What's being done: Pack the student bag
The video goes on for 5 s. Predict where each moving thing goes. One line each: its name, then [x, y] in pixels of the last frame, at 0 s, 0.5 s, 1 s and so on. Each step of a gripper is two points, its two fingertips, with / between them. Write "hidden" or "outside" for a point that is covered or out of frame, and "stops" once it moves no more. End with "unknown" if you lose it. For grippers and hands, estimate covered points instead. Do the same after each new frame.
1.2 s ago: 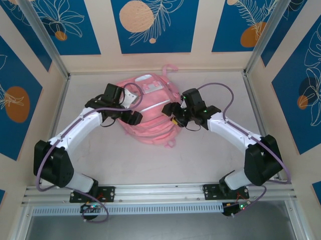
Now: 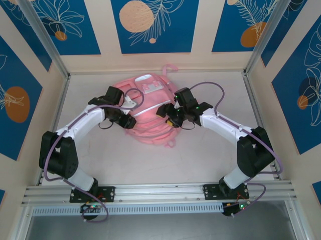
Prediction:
pink backpack: [148, 109] [147, 109] [146, 109] [143, 110] [141, 111] [142, 111] [142, 111] [142, 111] [142, 111] [139, 116] [137, 117]
robot's left gripper: [129, 121]/[134, 125] [129, 124]/[129, 124] [131, 126]/[131, 126] [142, 133]/[142, 133] [136, 128]/[145, 130] [122, 127]/[132, 123] [128, 124]/[135, 119] [135, 122]/[135, 122] [132, 120]/[132, 120] [99, 117]/[109, 111] [107, 124]/[113, 119]
robot's right gripper: [158, 115]/[166, 121] [156, 115]/[164, 121] [148, 118]/[154, 122] [146, 120]/[150, 122] [155, 122]/[163, 126] [143, 134]/[150, 131] [147, 132]/[148, 132] [154, 130]/[154, 130] [162, 122]/[163, 122] [130, 132]/[130, 132] [123, 129]/[123, 129]

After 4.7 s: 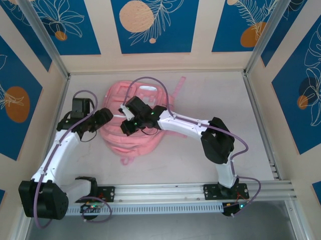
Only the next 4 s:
pink backpack: [136, 117] [137, 116] [138, 116] [141, 115] [144, 114] [148, 113] stops
robot's left gripper: [100, 123]/[110, 116] [110, 122]/[110, 122] [112, 123]/[112, 123] [114, 121]/[114, 121] [117, 117]/[125, 112] [79, 117]/[97, 109] [83, 122]/[101, 118] [92, 116]/[109, 115] [93, 117]/[110, 116]
robot's right gripper: [123, 129]/[123, 129] [125, 130]/[125, 130] [152, 130]/[152, 129] [159, 118]/[159, 118] [172, 111]/[184, 110] [204, 101]/[224, 103] [208, 115]/[226, 116] [204, 111]/[221, 111] [204, 112]/[221, 113]

